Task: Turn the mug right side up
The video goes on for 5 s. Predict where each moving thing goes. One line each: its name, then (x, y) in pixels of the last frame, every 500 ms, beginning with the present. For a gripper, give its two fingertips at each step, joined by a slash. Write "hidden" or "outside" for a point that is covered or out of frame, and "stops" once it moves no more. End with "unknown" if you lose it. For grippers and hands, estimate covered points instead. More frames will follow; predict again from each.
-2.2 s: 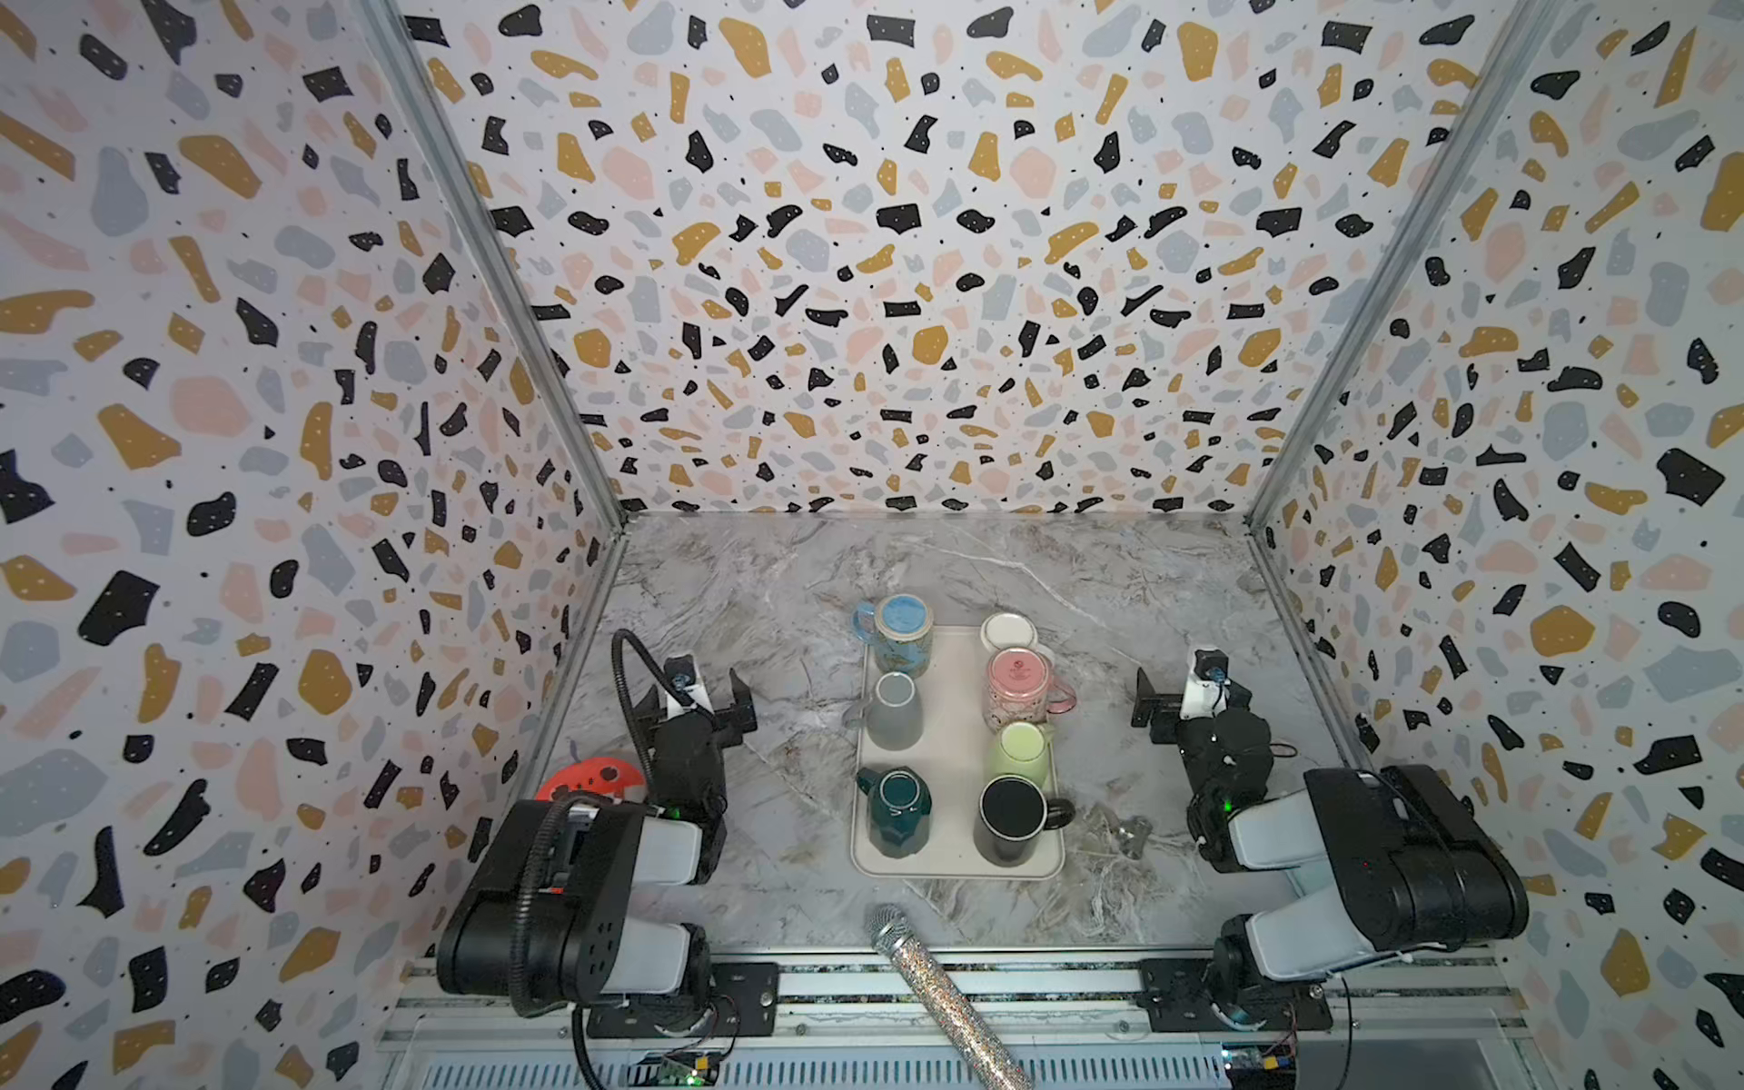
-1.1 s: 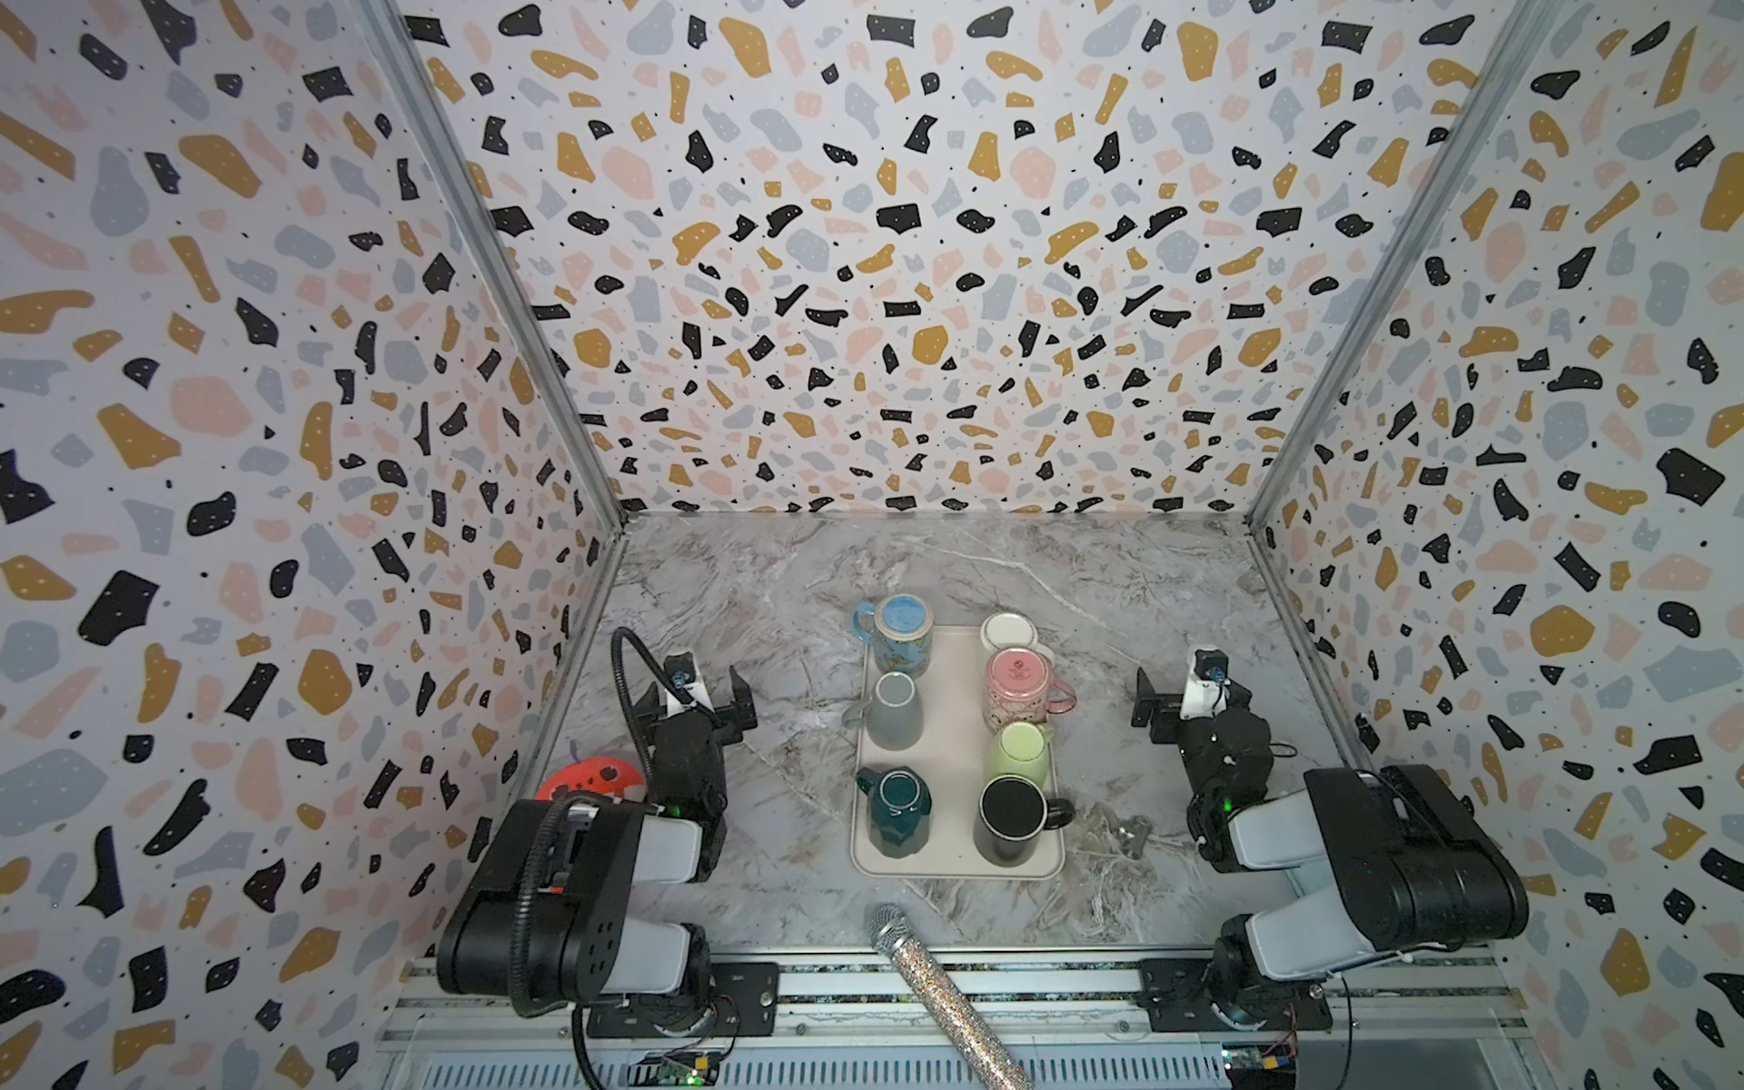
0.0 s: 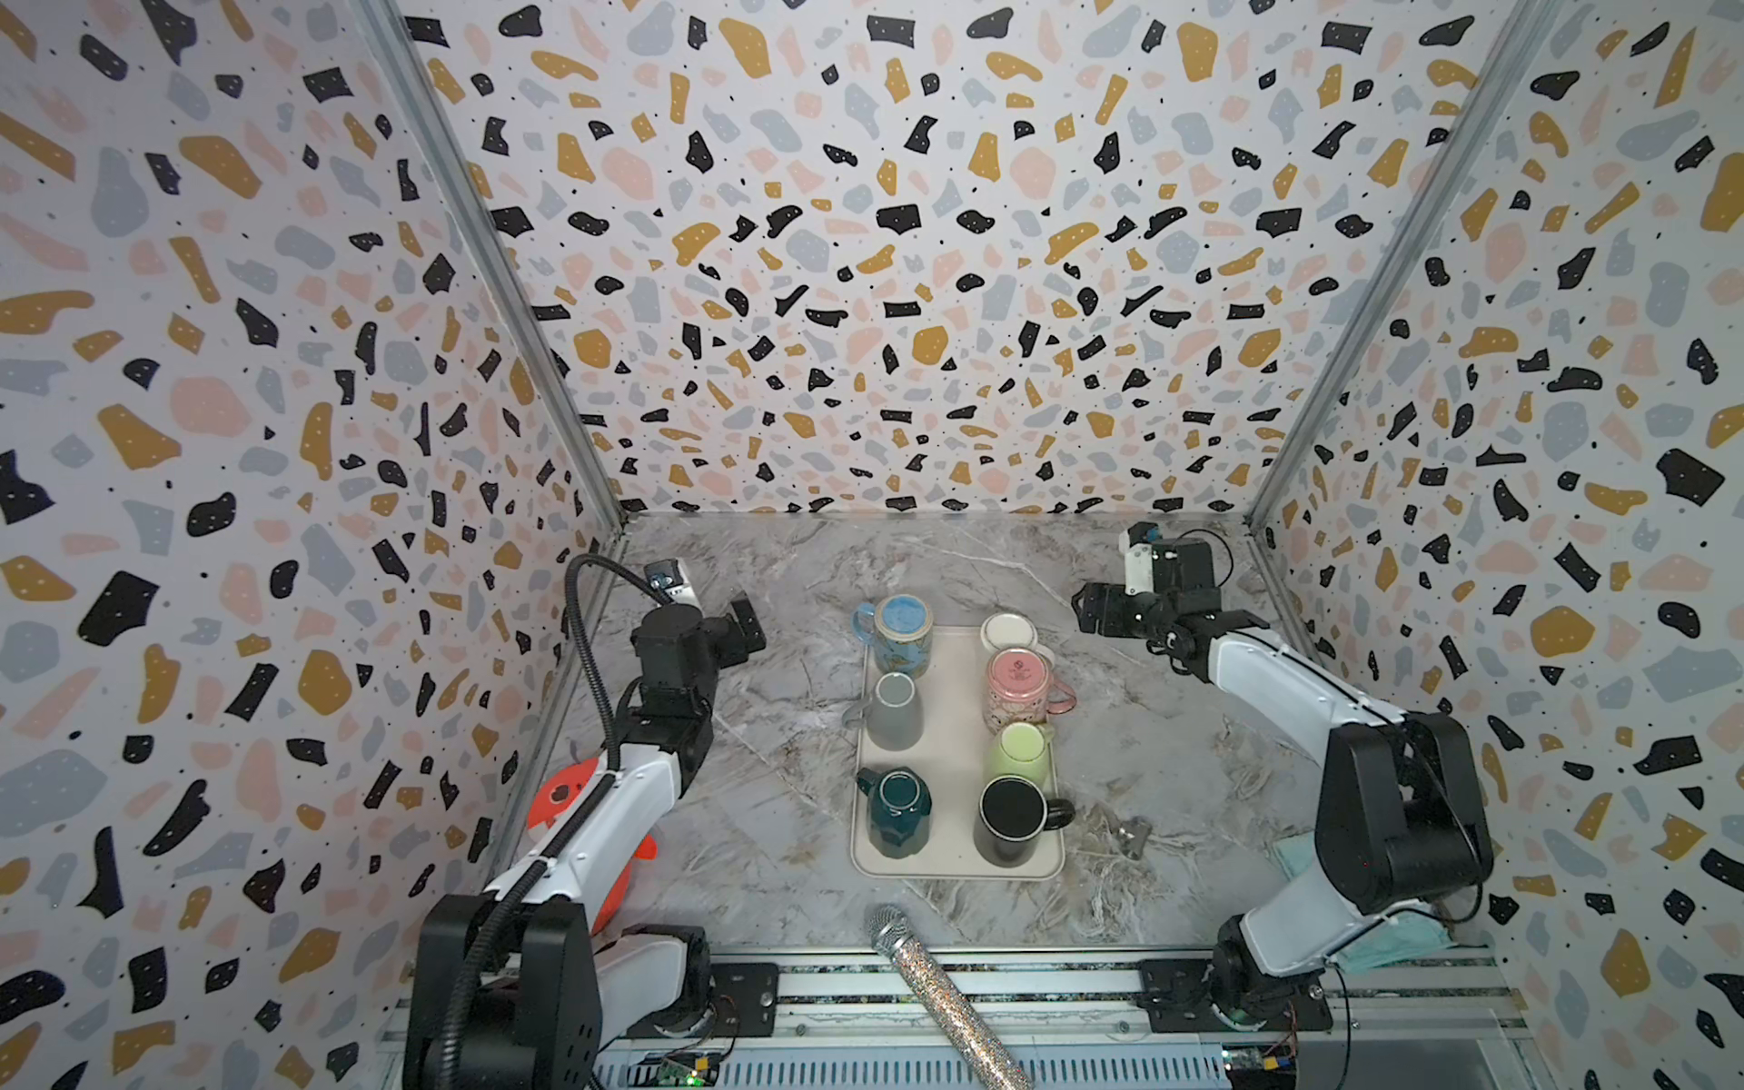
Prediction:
right gripper: (1074, 605)/(1095, 583) (1093, 662)/(1065, 629) (1068, 677)/(1050, 639) (1054, 684)/(1040, 643) (1049, 681)/(1035, 638) (1046, 669)/(1033, 628) (1042, 657)/(1035, 618) (1037, 652)/(1034, 618) (1034, 644)/(1032, 614) stops

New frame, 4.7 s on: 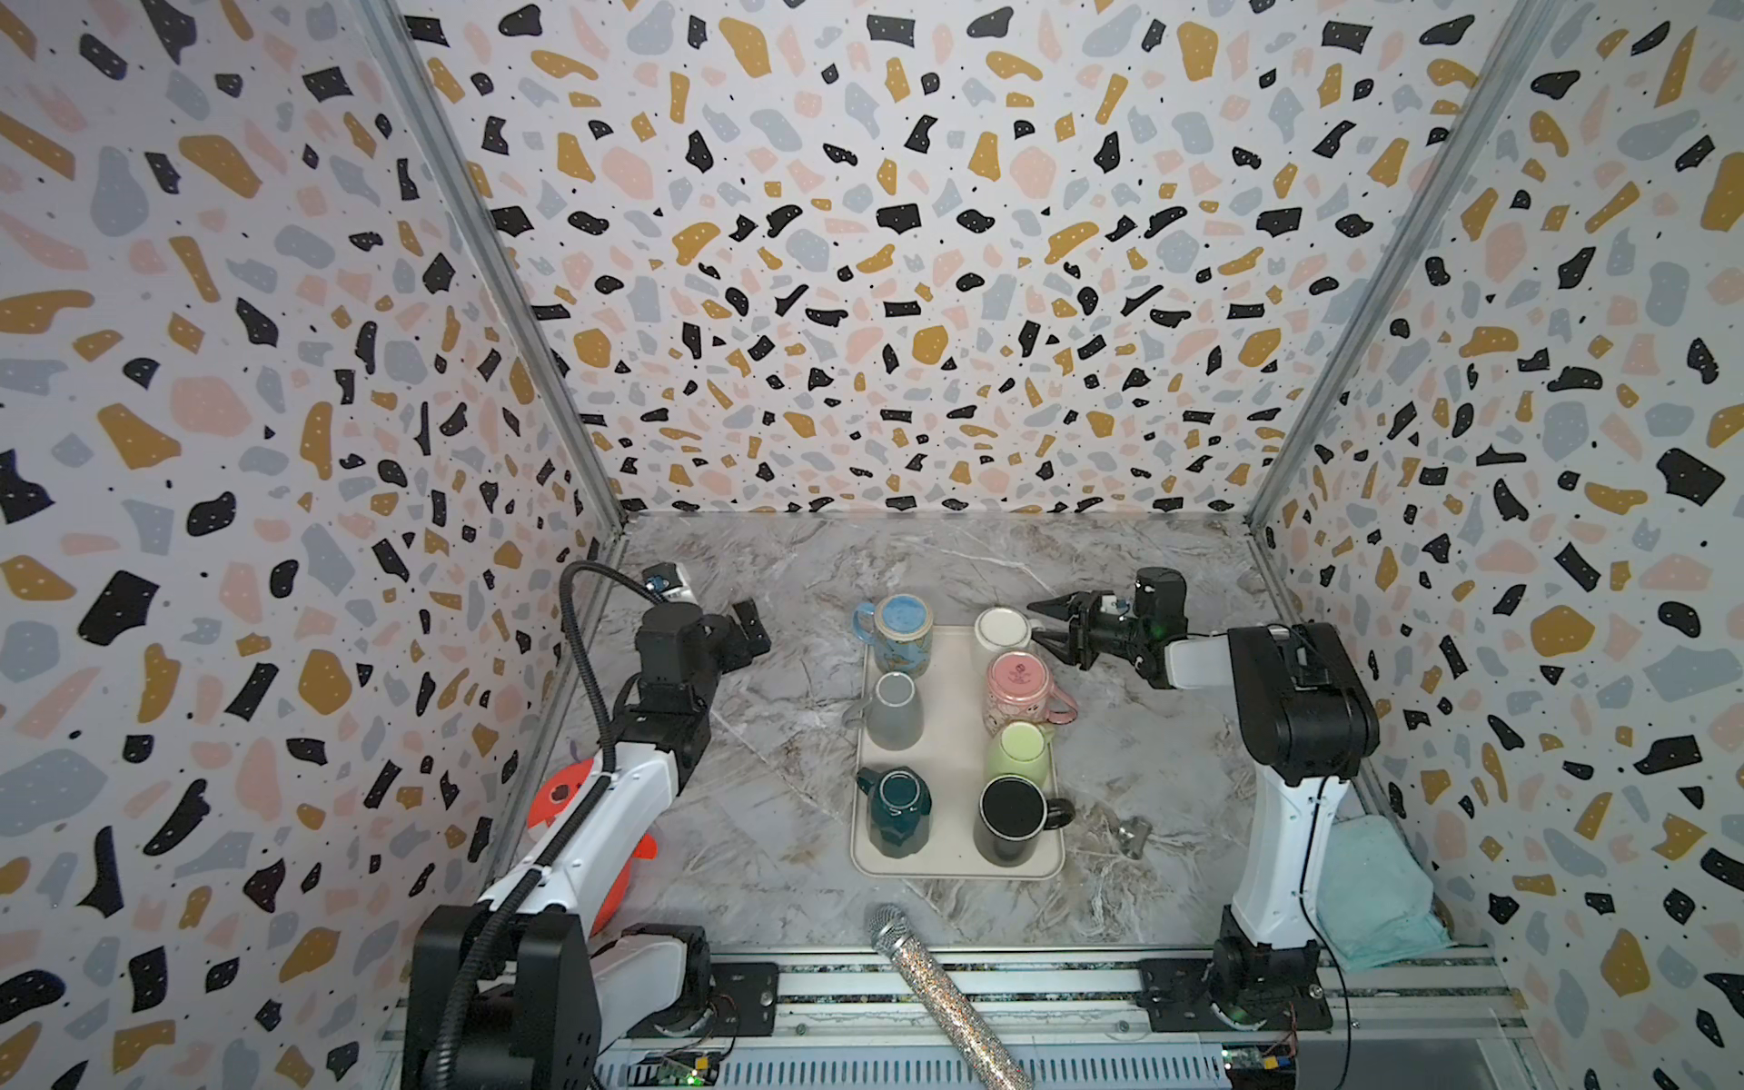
white mug with red interior: (1003, 635) (1000, 635) (1000, 635) (1002, 635) (1002, 635) (996, 634) (991, 631) (988, 627) (981, 614) (972, 601) (956, 587)
left gripper: (687, 608)/(749, 599) (687, 608)/(749, 600) (687, 610)/(749, 602) (687, 610)/(748, 604) (687, 610)/(747, 605) (687, 610)/(747, 605) (687, 610)/(747, 605) (687, 610)/(747, 605) (692, 603)/(751, 596) (736, 566)/(780, 554) (843, 552)/(863, 537)
right gripper: (1030, 635)/(1027, 605) (1030, 629)/(1024, 603) (1027, 624)/(1019, 605) (1026, 621)/(1016, 603) (1024, 618)/(1013, 602) (1018, 615)/(1007, 599) (1009, 610)/(998, 594) (1003, 603)/(992, 588) (990, 586)/(980, 574) (972, 571)/(964, 562) (941, 576)/(935, 567)

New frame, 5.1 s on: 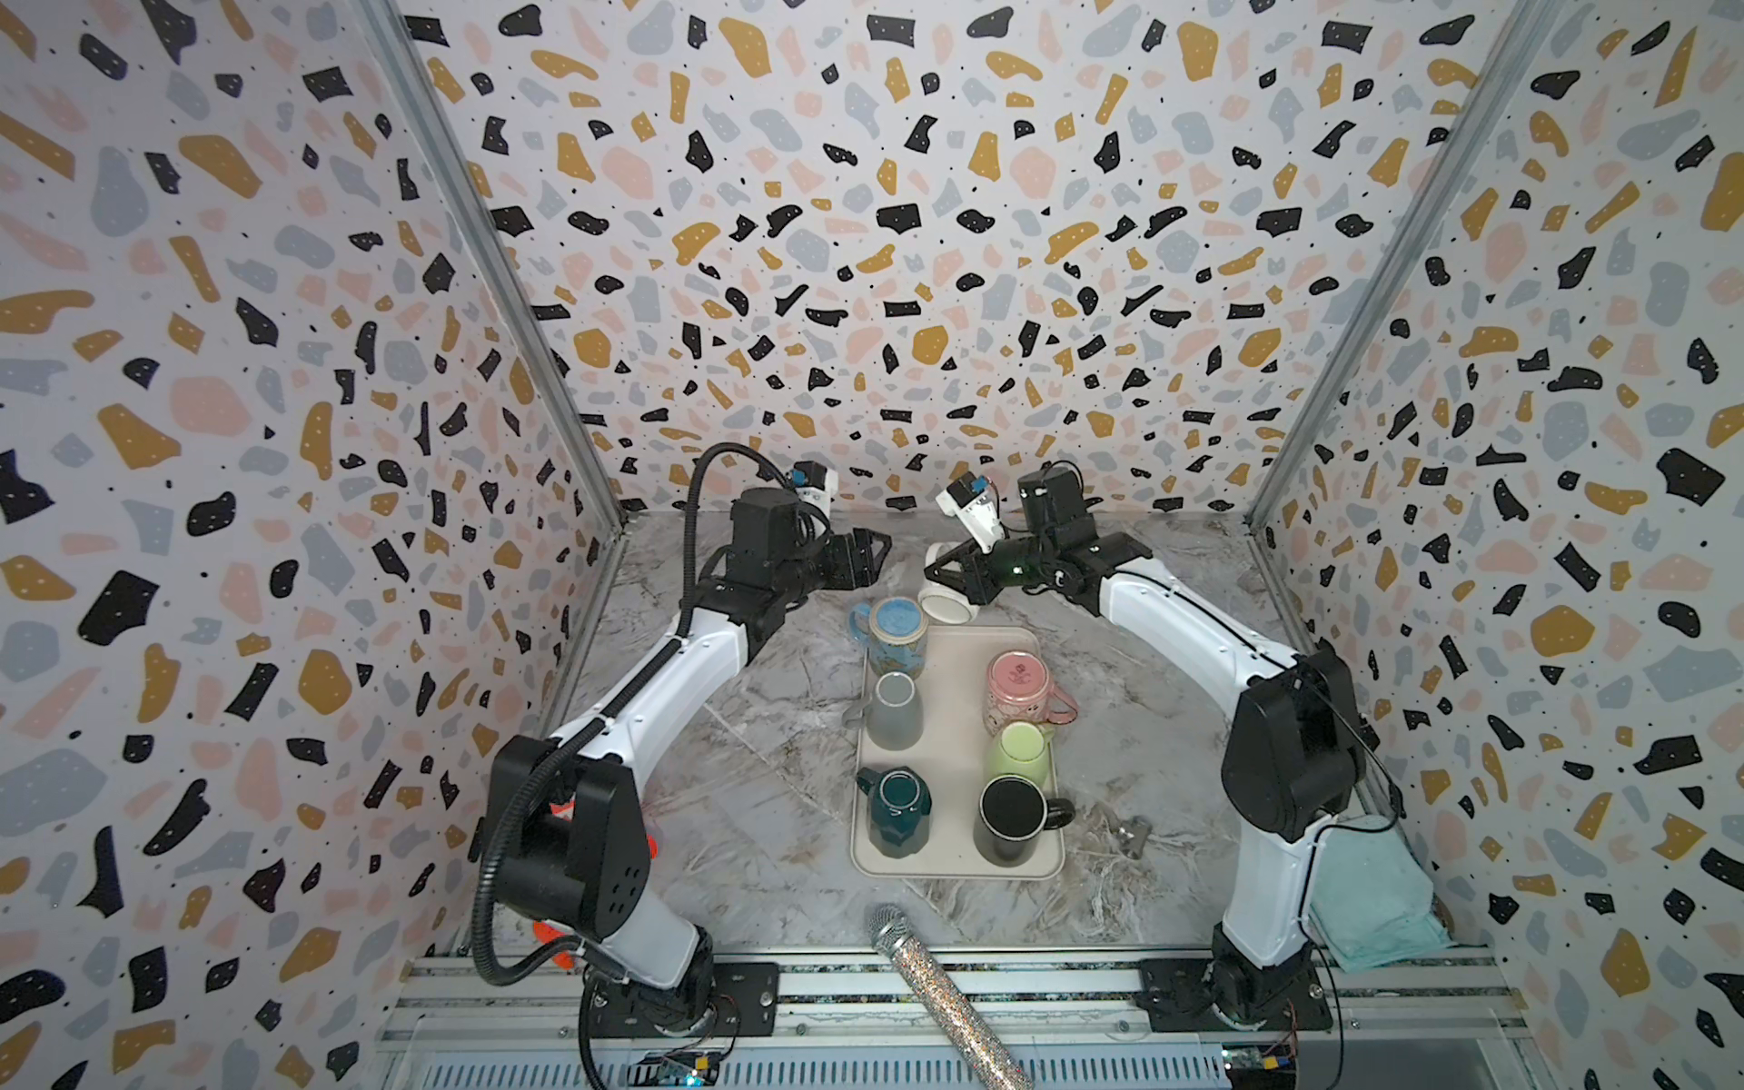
white mug with red interior: (951, 583) (940, 575) (937, 575) (935, 575) (935, 575) (935, 575) (935, 575) (936, 569) (939, 555) (905, 543) (825, 547)
left gripper: (875, 553)/(888, 537) (910, 564)/(913, 542) (925, 576)/(925, 554) (929, 580)/(929, 559) (929, 580)/(929, 561) (929, 580)/(929, 564) (926, 580)/(926, 570) (927, 577)/(927, 566) (930, 559)/(930, 548) (890, 537)/(892, 527) (816, 553)/(825, 549)
right gripper: (932, 578)/(926, 570) (924, 599)/(924, 589) (923, 603)/(923, 592) (921, 605)/(921, 594) (918, 605)/(921, 594) (918, 605)/(921, 594) (916, 610)/(924, 589) (918, 606)/(932, 578) (928, 583)/(947, 556) (948, 586)/(969, 557) (973, 588)/(993, 565)

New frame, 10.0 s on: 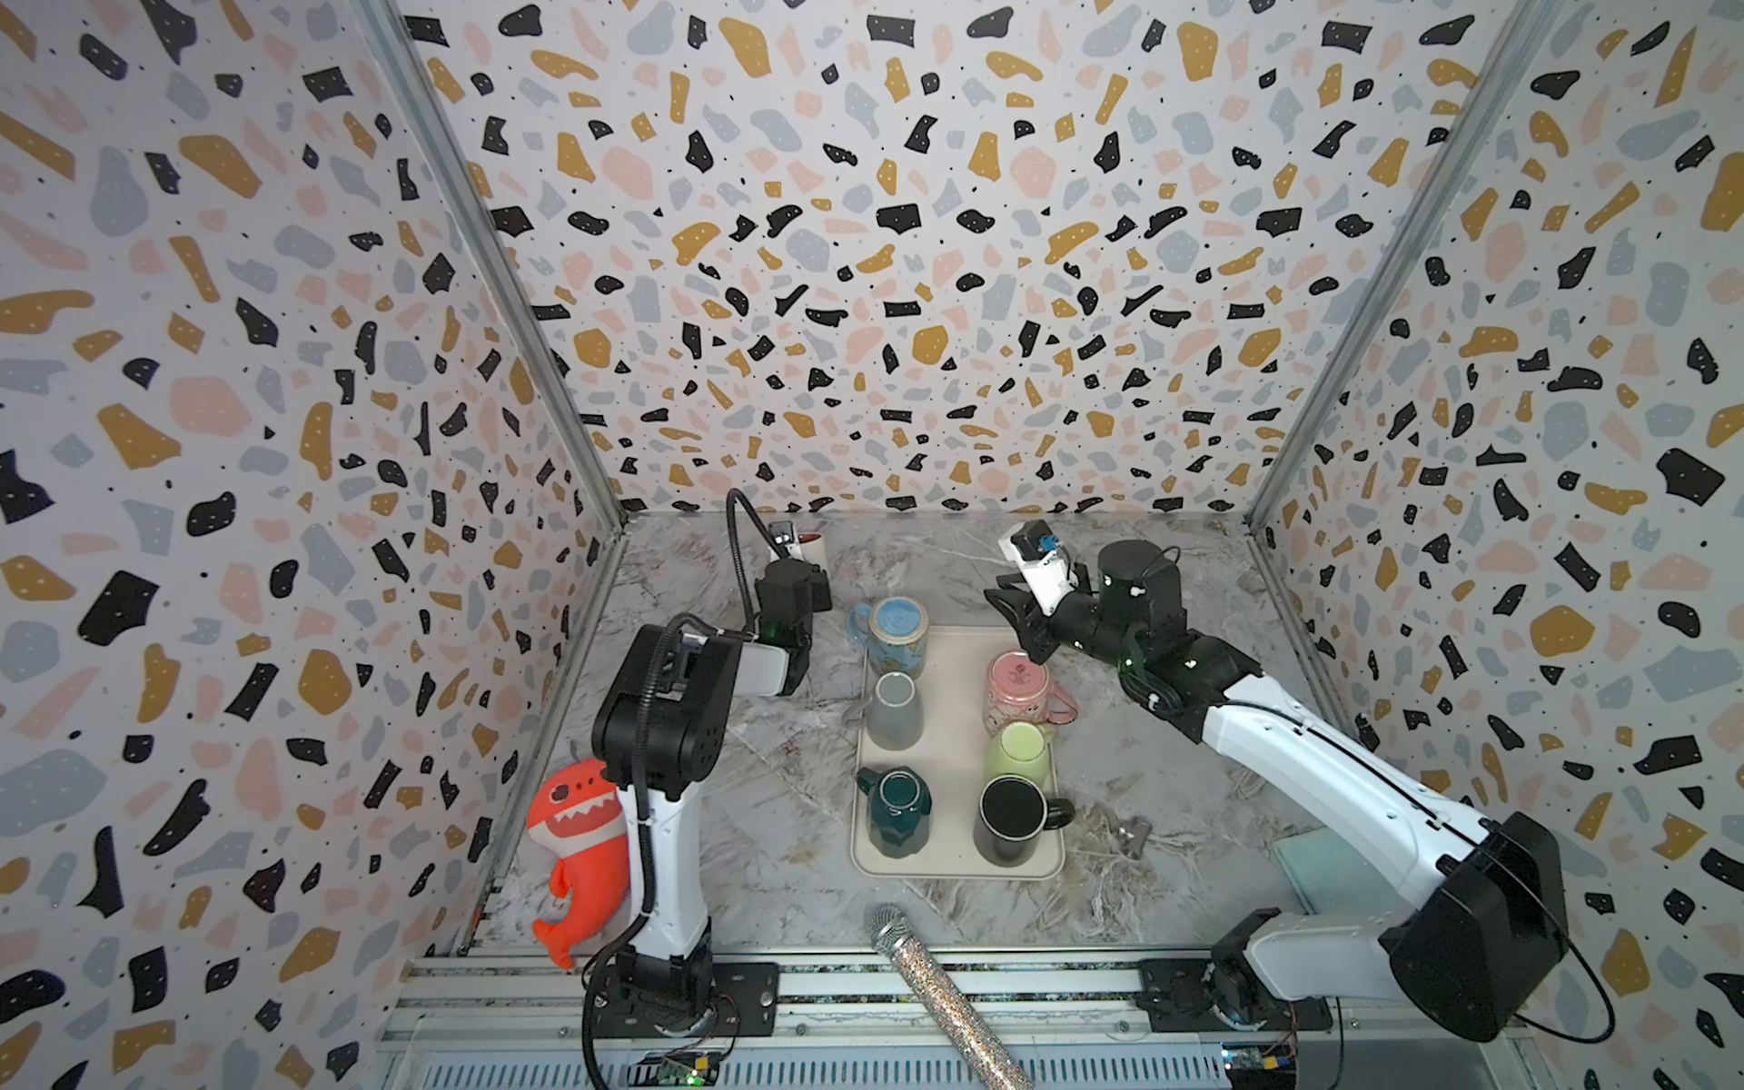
white mug with red interior: (804, 550) (807, 556) (807, 559) (807, 561) (807, 561) (807, 561) (807, 561) (807, 561) (807, 564) (810, 573) (818, 589)

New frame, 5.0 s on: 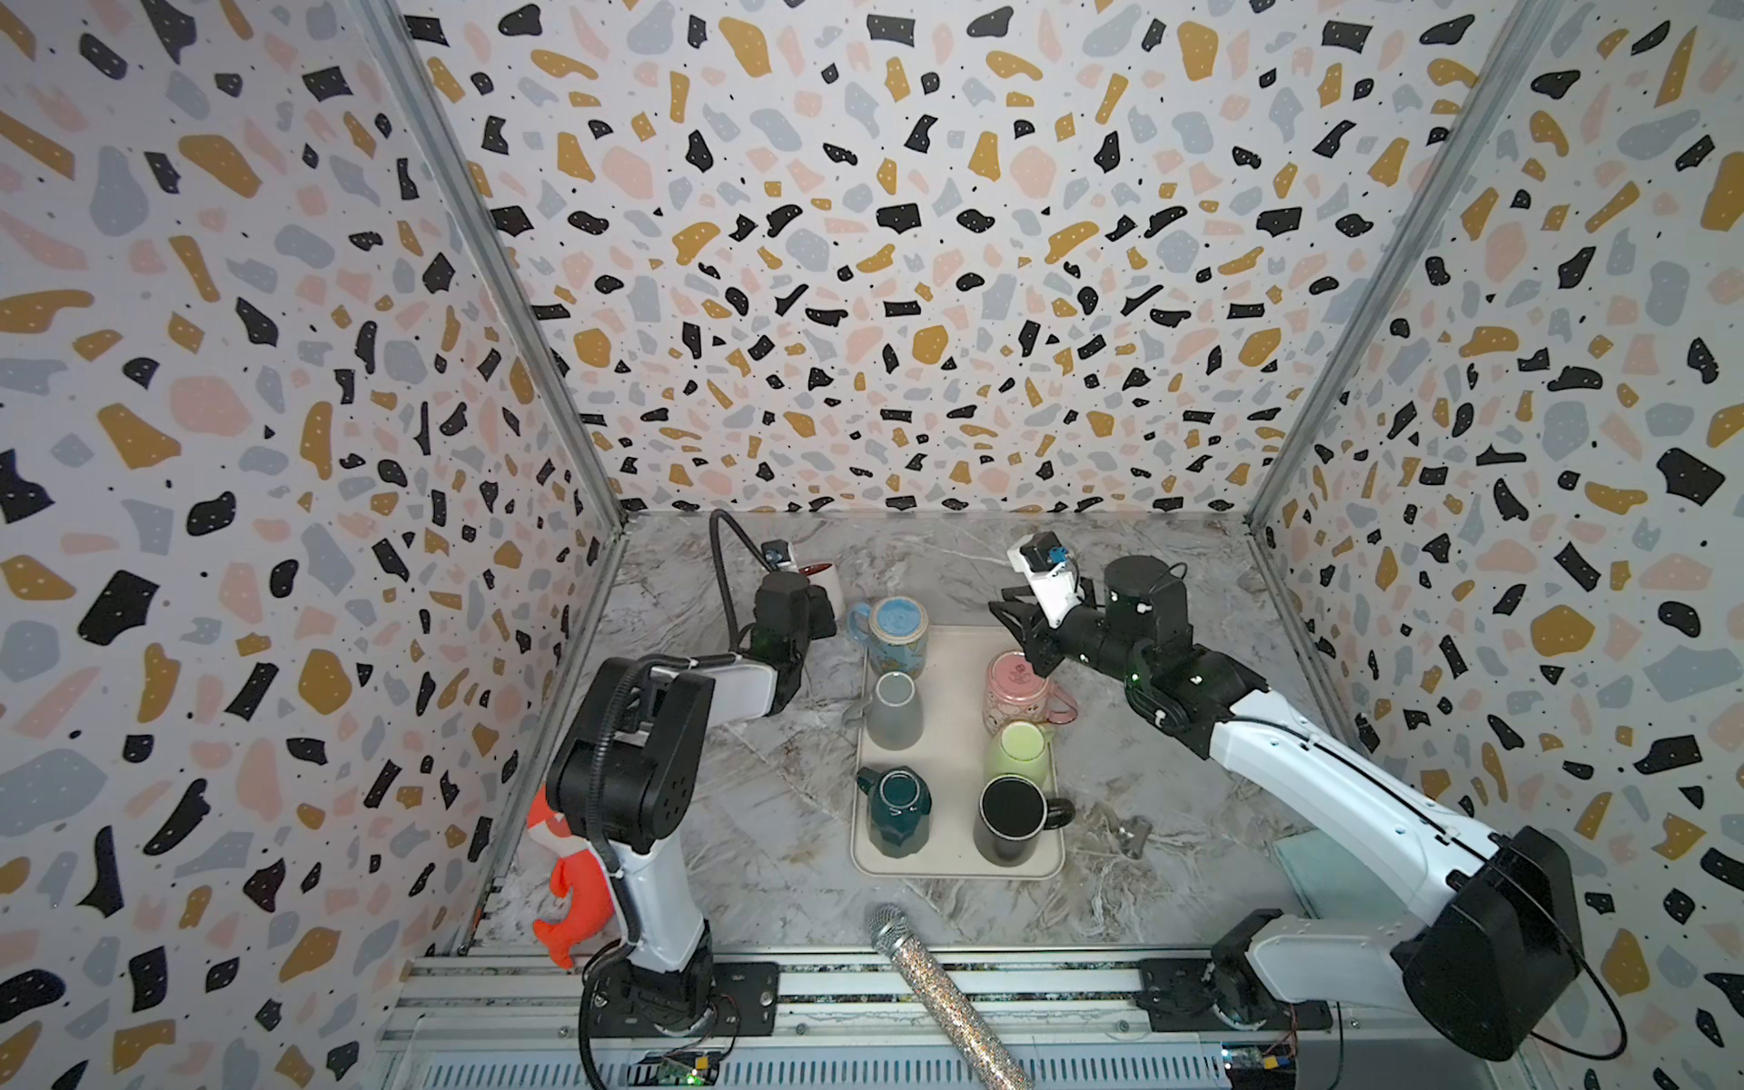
left gripper: (807, 589)/(818, 586) (807, 605)/(819, 602) (802, 612)/(815, 609) (799, 617)/(819, 617) (789, 632)/(832, 635) (780, 637)/(828, 641) (761, 612)/(808, 610) stops
right gripper: (989, 605)/(1003, 589) (989, 606)/(1003, 591) (989, 607)/(1003, 591) (991, 608)/(1005, 594) (994, 608)/(1010, 594) (1019, 603)/(1045, 584) (1081, 628)/(1103, 607) (1077, 677)/(1087, 645) (1071, 716)/(1071, 675) (1058, 708)/(1058, 670) (1052, 695)/(1052, 657)

